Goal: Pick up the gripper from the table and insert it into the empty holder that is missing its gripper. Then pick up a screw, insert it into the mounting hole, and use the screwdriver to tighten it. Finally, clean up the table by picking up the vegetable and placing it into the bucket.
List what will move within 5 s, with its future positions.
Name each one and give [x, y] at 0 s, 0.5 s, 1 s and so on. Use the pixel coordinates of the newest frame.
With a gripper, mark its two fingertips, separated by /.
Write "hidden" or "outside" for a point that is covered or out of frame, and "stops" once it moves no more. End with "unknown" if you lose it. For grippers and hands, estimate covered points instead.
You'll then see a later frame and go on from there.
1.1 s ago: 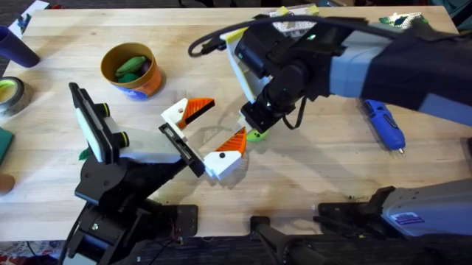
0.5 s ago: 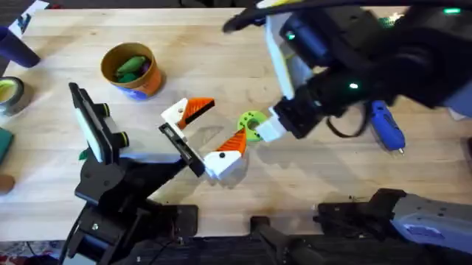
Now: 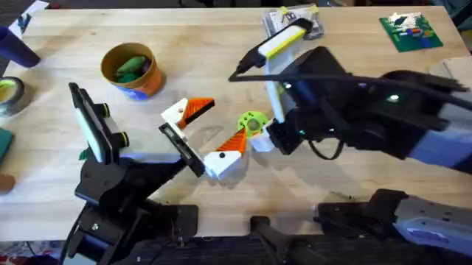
left gripper: [214, 101]/[245, 127] [214, 101]/[245, 127] [214, 101]/[245, 127] [214, 101]/[245, 127] [214, 101]/[245, 128] [220, 105]/[249, 135] [237, 120]/[259, 160] [239, 123]/[259, 164] stops
right gripper: [252, 131]/[258, 139] [253, 132]/[258, 139] [253, 133]/[257, 138] [254, 134]/[257, 137] [255, 128]/[258, 132] [254, 108]/[256, 112] [231, 113]/[234, 117] [214, 125]/[217, 129] [207, 127]/[210, 131] [205, 129]/[208, 132] [202, 131]/[205, 134]

